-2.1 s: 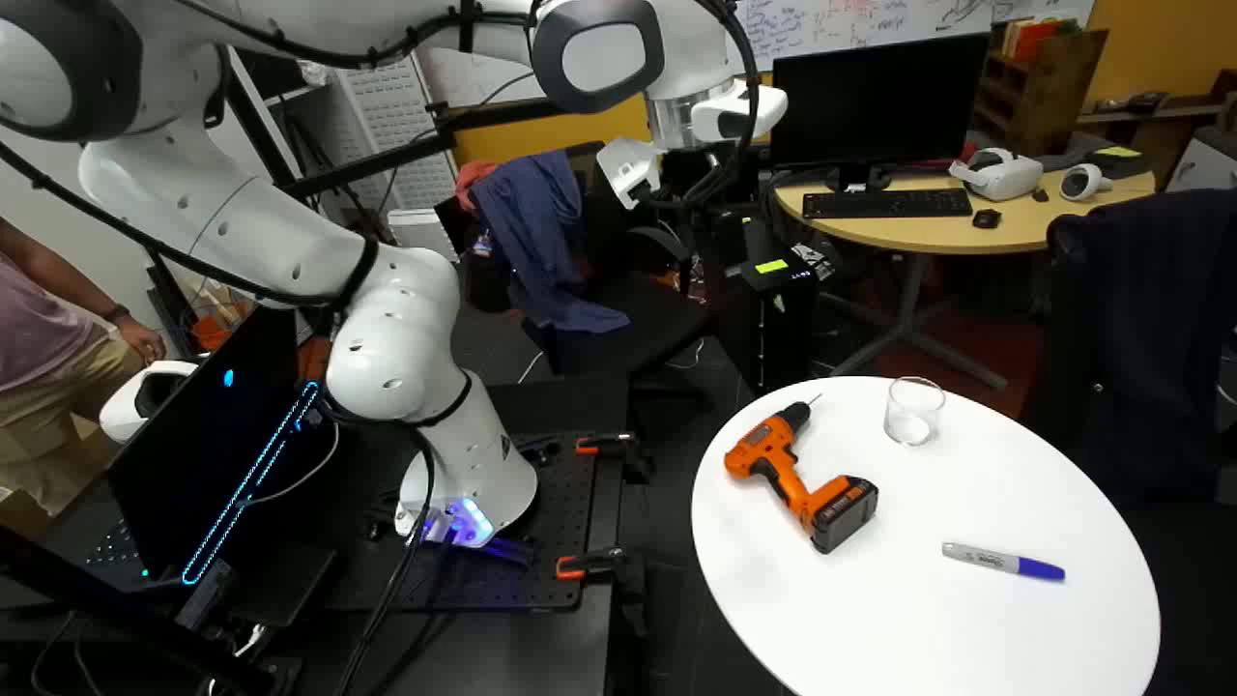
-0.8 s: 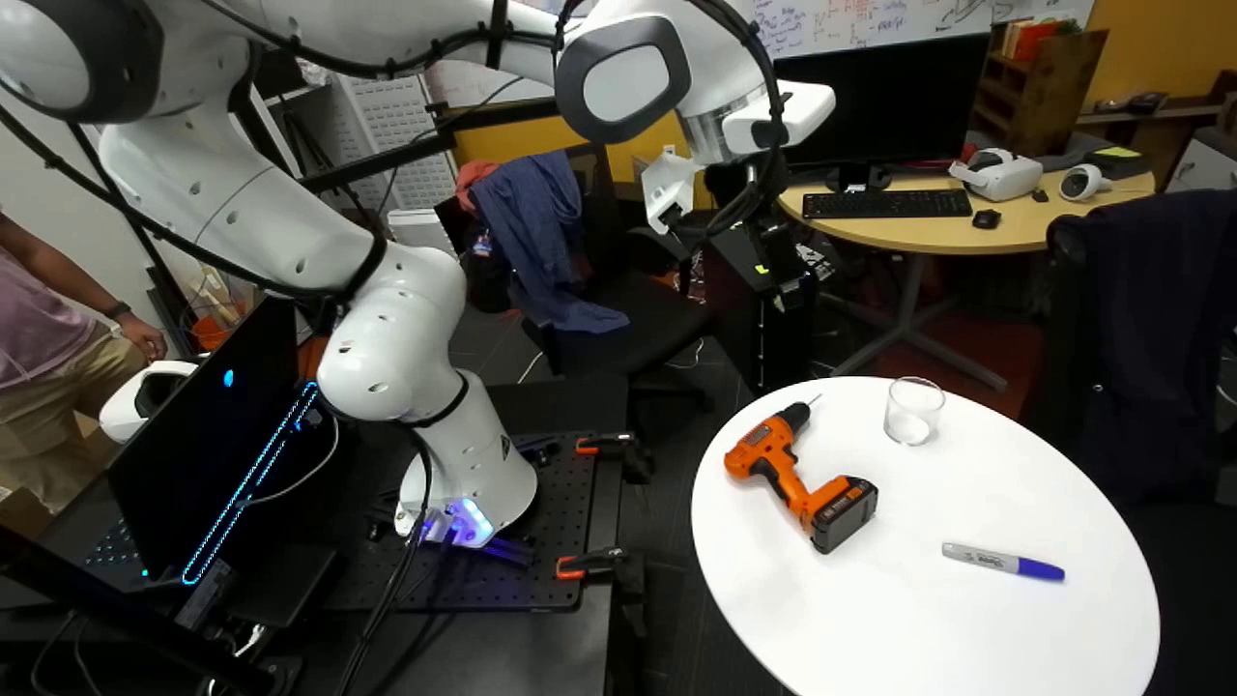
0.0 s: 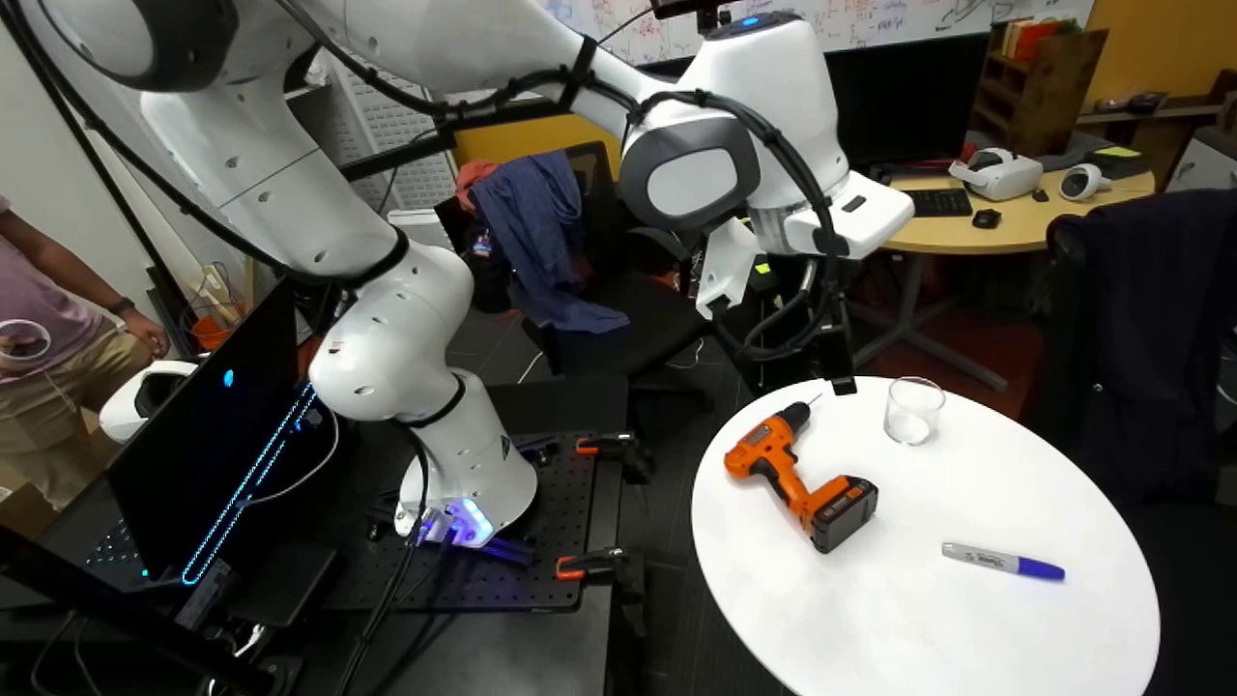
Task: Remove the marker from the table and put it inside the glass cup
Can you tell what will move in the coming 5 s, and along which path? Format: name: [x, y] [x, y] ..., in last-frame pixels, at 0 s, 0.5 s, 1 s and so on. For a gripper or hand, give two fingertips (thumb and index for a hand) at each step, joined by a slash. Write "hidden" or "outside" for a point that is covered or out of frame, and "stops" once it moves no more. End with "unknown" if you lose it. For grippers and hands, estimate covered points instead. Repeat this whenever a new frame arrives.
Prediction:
human hand on the left: [19, 344]/[31, 362] [66, 357]/[78, 374] [101, 362]/[112, 379] [115, 374]/[123, 390] outside outside outside outside [4, 269]/[13, 286] [11, 269]/[23, 285] [16, 268]/[29, 283]
human hand on the right: [149, 350]/[164, 356] [152, 335]/[168, 343] [158, 323]/[176, 331] [164, 317]/[181, 325] [166, 320]/[184, 330] stops
gripper: [849, 389]/[840, 336] [896, 436]/[884, 379] [936, 473]/[921, 415] [960, 498]/[945, 440] [970, 525]/[957, 467] [977, 540]/[964, 481] [978, 544]/[966, 485] [995, 561]/[983, 498] [994, 574]/[982, 512] [993, 582]/[981, 521] [1000, 583]/[988, 525]

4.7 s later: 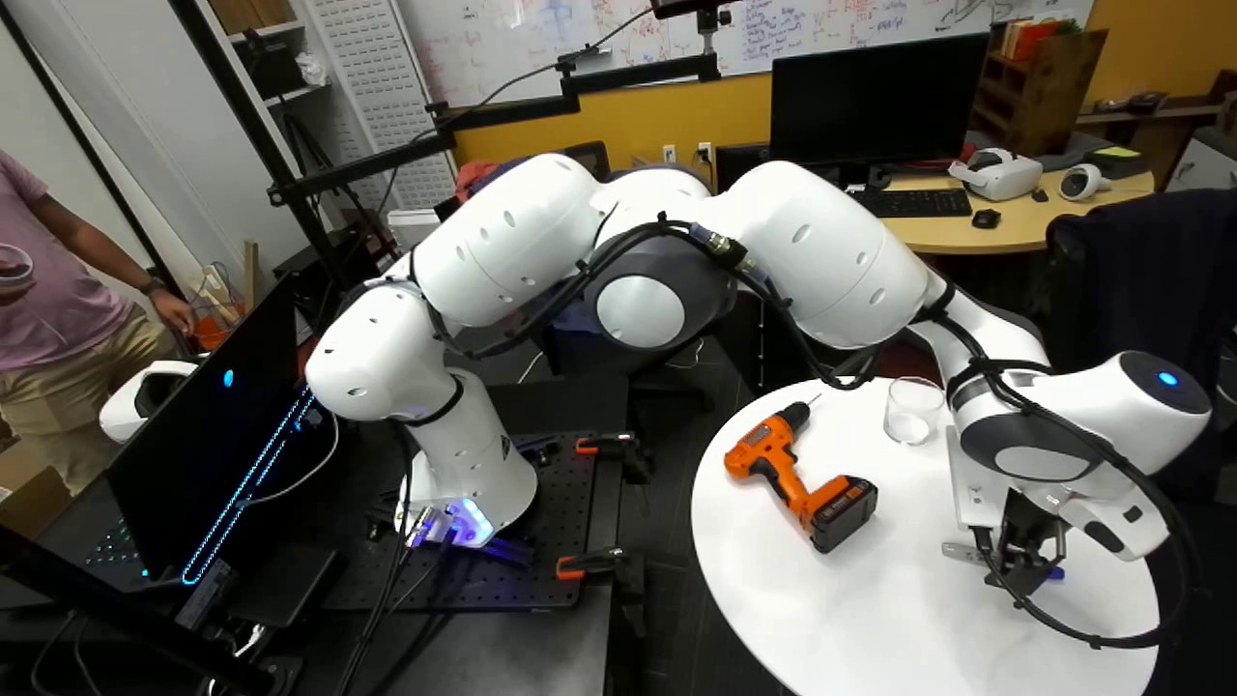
grey marker with blue cap: [1003, 561] [1003, 561] [1004, 560] [1005, 559] [1025, 552] [1047, 545] [1071, 536] [1082, 517] [1069, 499] [1061, 491] [1055, 483]
gripper: [995, 583]/[983, 522] [999, 580]/[989, 532] [996, 578]/[988, 539] [993, 566]/[991, 553] [1000, 565]/[997, 553] [1028, 561]/[1023, 549] [1060, 546]/[1054, 535] [1073, 528]/[1066, 517] [1058, 509]/[1051, 499] [1057, 502]/[1050, 494] [1056, 489]/[1049, 483]

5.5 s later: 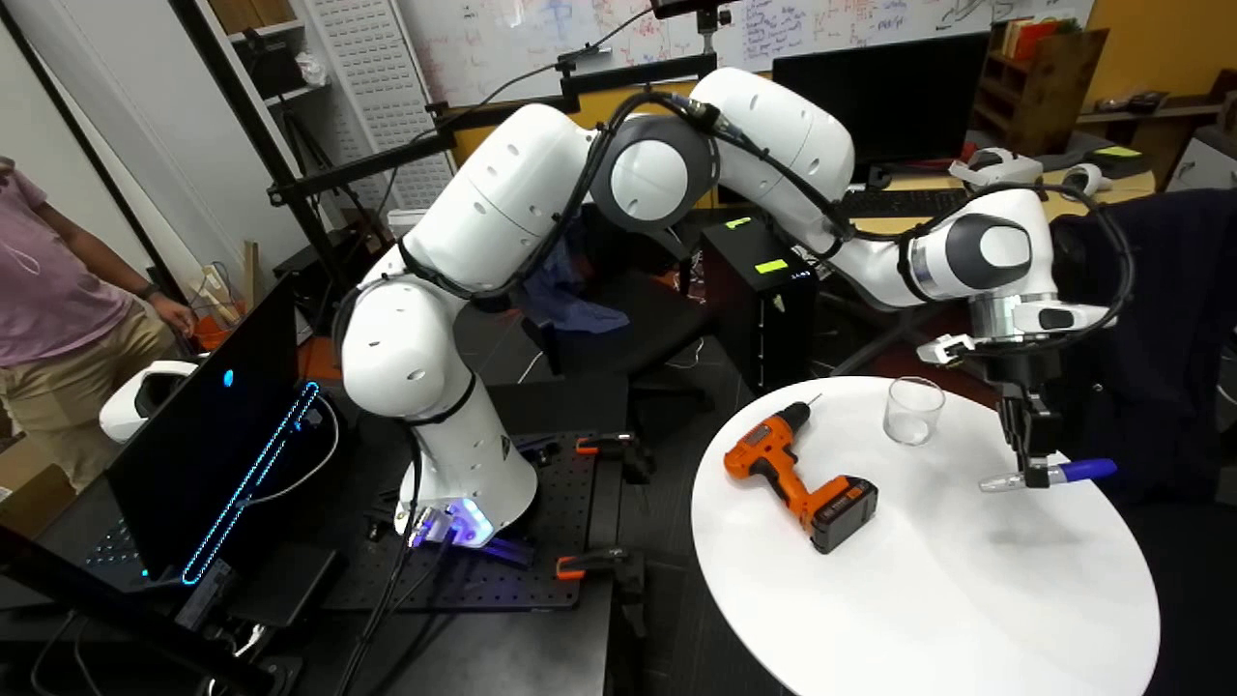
grey marker with blue cap: [1048, 476] [1041, 477] [1049, 463] [1056, 437] [1051, 414] [1049, 401] [1057, 396] [1053, 400] [1042, 409] [1038, 414] [1031, 403]
human hand on the right: [174, 329]/[191, 340] [174, 329]/[191, 340] [174, 329]/[191, 340] [174, 329]/[191, 340] [174, 327]/[191, 339] [174, 325]/[191, 337] [174, 325]/[191, 336] [153, 333]/[170, 342] [128, 345]/[145, 351] stops
gripper: [1040, 485]/[1034, 482] [1032, 487]/[1026, 484] [1038, 476]/[1033, 474] [1049, 445]/[1044, 445] [1050, 424]/[1046, 424] [1040, 410]/[1037, 409] [1058, 408]/[1056, 407] [1050, 407]/[1048, 405] [1035, 426]/[1032, 424] stops

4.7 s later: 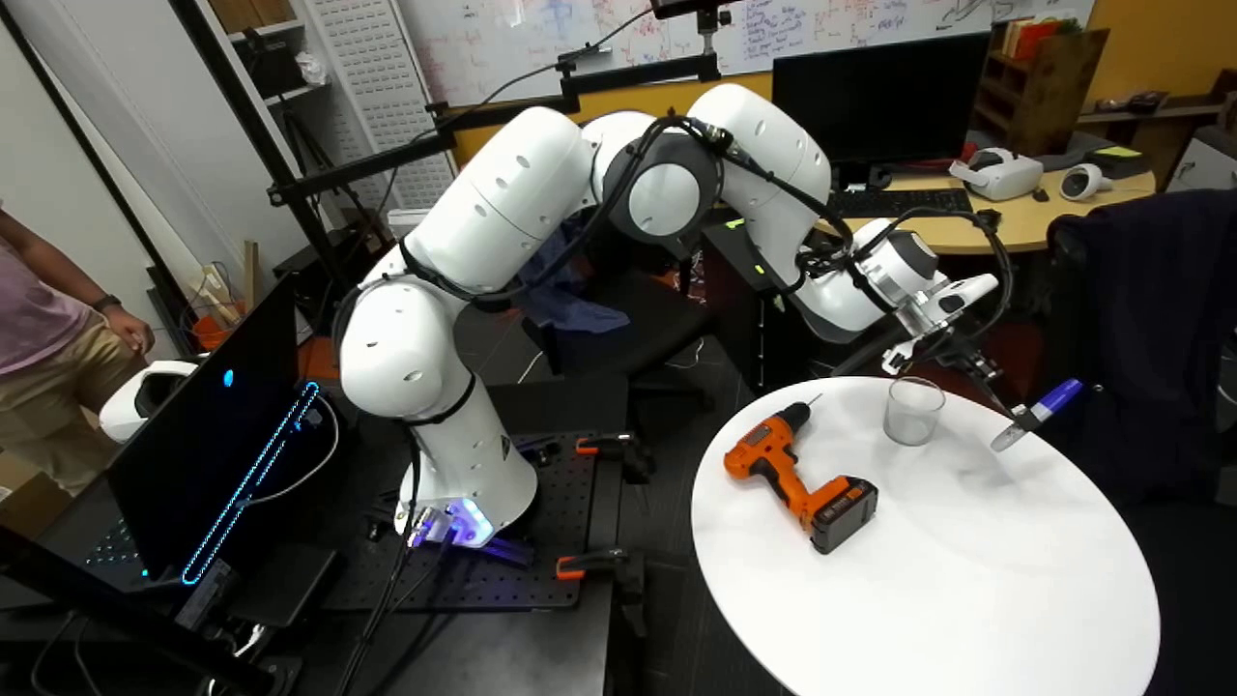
grey marker with blue cap: [1036, 416] [1027, 396] [1013, 367] [992, 362] [971, 356] [952, 352] [934, 348] [932, 357] [936, 359] stops
gripper: [1033, 426]/[1029, 423] [1026, 408]/[1022, 407] [1011, 378]/[1007, 377] [996, 358]/[993, 357] [969, 356]/[966, 355] [952, 360]/[949, 359] [932, 356]/[930, 355] [929, 364]/[927, 363] [945, 371]/[942, 370] stops

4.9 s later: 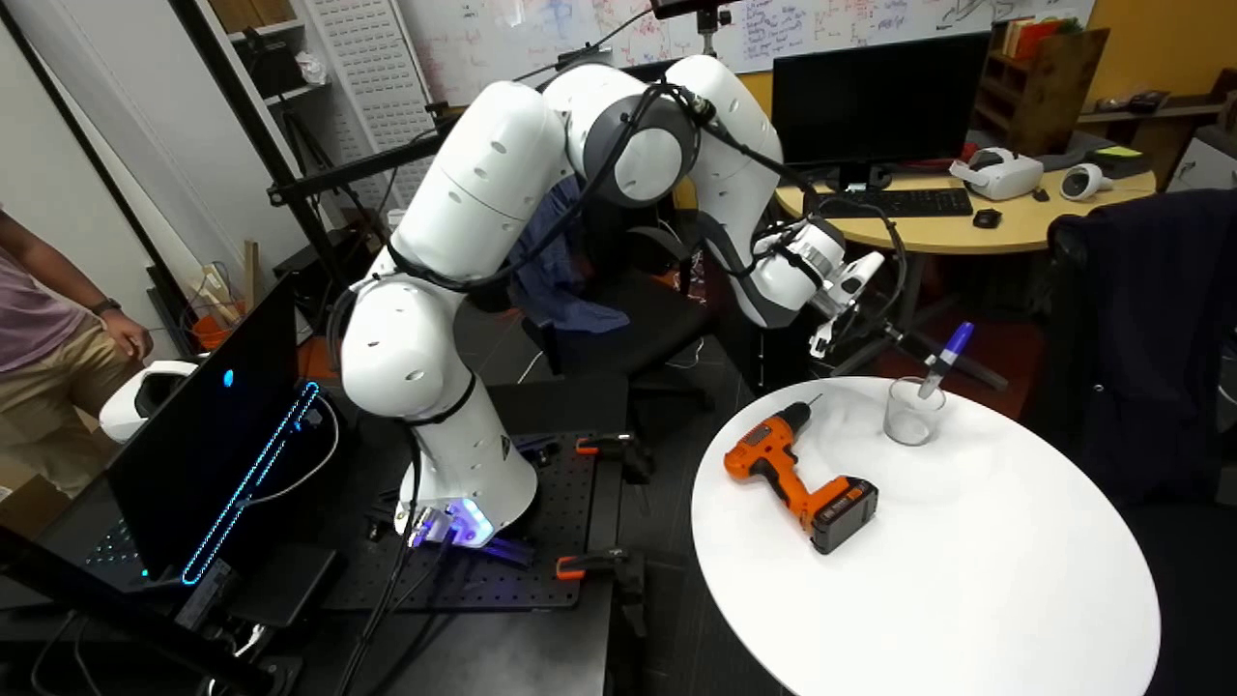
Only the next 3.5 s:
grey marker with blue cap: [945, 362] [938, 377] [930, 392] [924, 404] stops
gripper: [944, 370]/[942, 369] [941, 375]/[935, 370] [939, 373]/[926, 363] [937, 362]/[925, 352] [946, 345]/[936, 337] [965, 326]/[961, 316] [992, 350]/[998, 330] [1024, 393]/[1033, 361]

